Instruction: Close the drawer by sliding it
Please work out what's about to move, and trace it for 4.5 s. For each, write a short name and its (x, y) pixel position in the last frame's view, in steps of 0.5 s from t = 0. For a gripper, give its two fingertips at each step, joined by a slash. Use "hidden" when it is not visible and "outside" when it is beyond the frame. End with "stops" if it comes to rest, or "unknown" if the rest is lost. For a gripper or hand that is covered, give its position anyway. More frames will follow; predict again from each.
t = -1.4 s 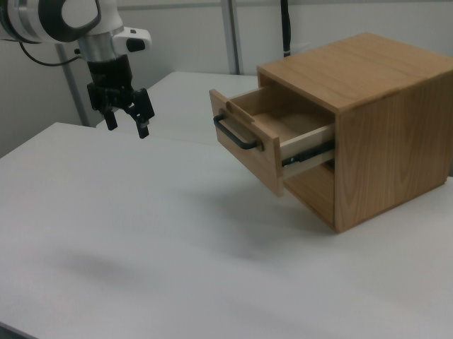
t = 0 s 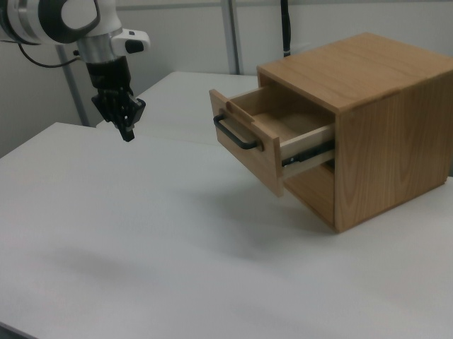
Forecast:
wooden drawer with black handle: (272, 136) (272, 136) (272, 136) (273, 136) (277, 134) (288, 128) (292, 125) (296, 122) stops
gripper: (132, 141)/(130, 140) (141, 146)/(140, 145) (177, 150)/(176, 149) (209, 147)/(208, 146) (230, 142)/(229, 141) (257, 126)/(256, 126) (278, 121)/(277, 120) (275, 125)/(274, 124) (211, 136)/(210, 135) (135, 140)/(134, 140)

